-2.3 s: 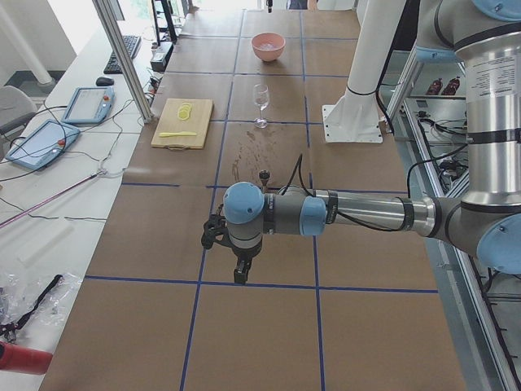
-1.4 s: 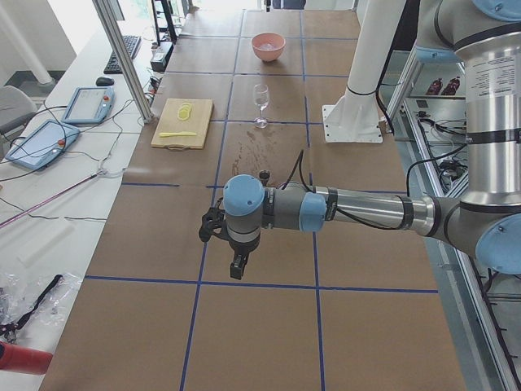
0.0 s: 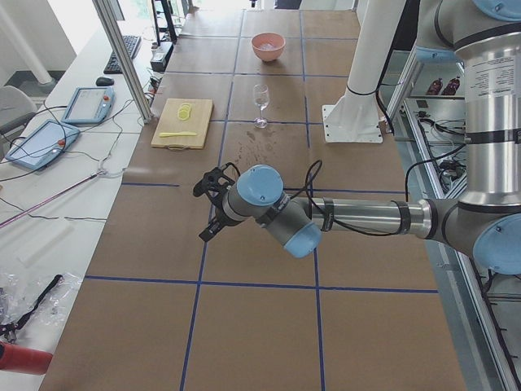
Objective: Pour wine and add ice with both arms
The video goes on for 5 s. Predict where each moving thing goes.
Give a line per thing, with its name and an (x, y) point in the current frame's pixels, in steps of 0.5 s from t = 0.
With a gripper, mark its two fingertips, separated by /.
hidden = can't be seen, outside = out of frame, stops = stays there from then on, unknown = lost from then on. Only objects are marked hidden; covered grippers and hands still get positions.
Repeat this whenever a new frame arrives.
robot's left gripper: (205, 233)/(227, 213) (203, 209)/(223, 190) (215, 174)/(229, 155) (235, 164)/(244, 145) (248, 171)/(255, 153) (256, 180)/(261, 163) (259, 185)/(263, 169) (260, 191)/(263, 175) (261, 191)/(263, 181) stops

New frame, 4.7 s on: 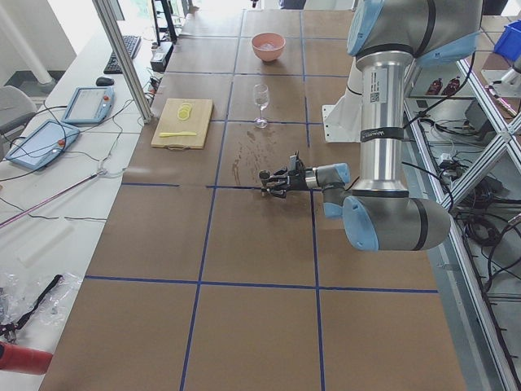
steel jigger: (265, 184) (264, 184) (263, 183) (263, 180) (264, 165) (265, 151) (267, 137) (267, 116) (263, 104) (257, 98) (256, 96)
robot's left gripper: (262, 190)/(263, 182) (261, 189)/(263, 181) (261, 188)/(262, 184) (260, 184)/(261, 181) (260, 170)/(262, 166) (262, 149)/(264, 146) (264, 132)/(266, 129) (264, 118)/(266, 115) (263, 103)/(265, 102) (254, 100)/(256, 98) (250, 101)/(252, 100)

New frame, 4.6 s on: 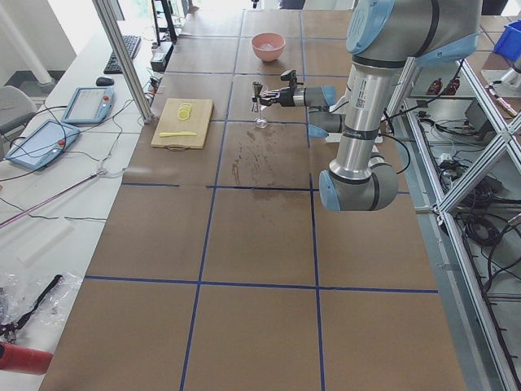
steel jigger: (256, 97) (256, 96) (256, 96) (256, 95) (255, 93) (254, 90) (253, 88) (253, 86) (253, 84) (254, 90) (255, 99)
robot's left gripper: (253, 100)/(255, 99) (250, 100)/(252, 99) (253, 100)/(255, 100) (253, 98)/(255, 98) (251, 94)/(253, 96) (250, 91)/(251, 94) (250, 88)/(251, 92) (250, 86)/(251, 90) (251, 82)/(252, 86) (250, 76)/(251, 80) (251, 83)/(252, 86)

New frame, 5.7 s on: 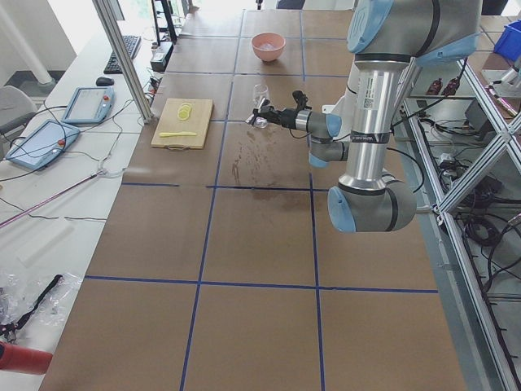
steel jigger: (257, 112) (264, 139) (268, 161) (267, 172) (264, 179) (262, 182) stops
robot's left gripper: (254, 120)/(256, 121) (261, 147)/(264, 147) (264, 164)/(267, 162) (266, 175)/(268, 171) (261, 183)/(263, 178) stops

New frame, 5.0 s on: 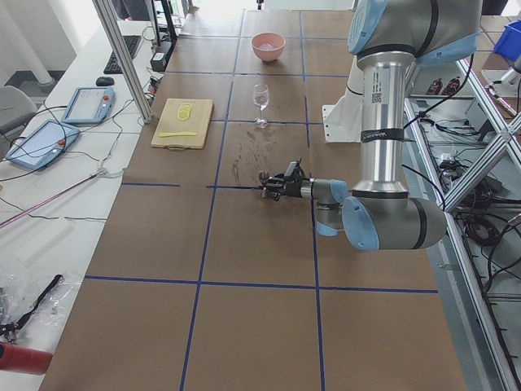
robot's left gripper: (260, 186)/(263, 181) (259, 189)/(266, 177) (255, 186)/(263, 169) (254, 179)/(261, 162) (240, 174)/(250, 158) (208, 183)/(222, 170) (173, 206)/(191, 193) (181, 257)/(197, 236) (218, 296)/(225, 268) (254, 288)/(259, 259) (249, 281)/(256, 251)
robot's right gripper: (260, 12)/(259, 6) (260, 12)/(259, 6) (260, 12)/(259, 6) (260, 12)/(258, 6) (259, 12)/(258, 6) (259, 12)/(258, 6) (259, 12)/(258, 6) (259, 12)/(258, 6) (259, 12)/(258, 6) (258, 12)/(257, 6) (258, 25)/(257, 20)

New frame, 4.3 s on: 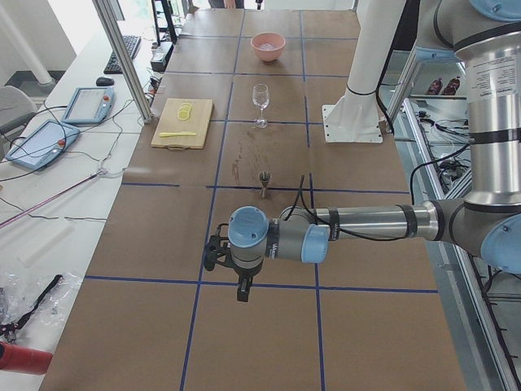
clear ice cube: (267, 48) (267, 48) (267, 48) (267, 48) (267, 48) (267, 48) (268, 49) (266, 47) (263, 49) (253, 58) (257, 67)
robot's left gripper: (244, 294)/(250, 265) (253, 283)/(259, 254) (247, 279)/(255, 250) (246, 278)/(254, 250) (245, 279)/(254, 250) (245, 279)/(254, 250) (246, 281)/(254, 252) (246, 281)/(254, 252) (245, 280)/(253, 251) (241, 277)/(250, 249) (240, 276)/(249, 248)
robot's right gripper: (259, 12)/(258, 6) (257, 16)/(256, 10) (261, 35)/(260, 29) (263, 44)/(264, 38) (266, 48)/(268, 43) (267, 51)/(269, 47) (269, 51)/(270, 49) (269, 49)/(269, 48) (264, 49)/(264, 47) (253, 58)/(253, 57) (254, 66)/(253, 66)

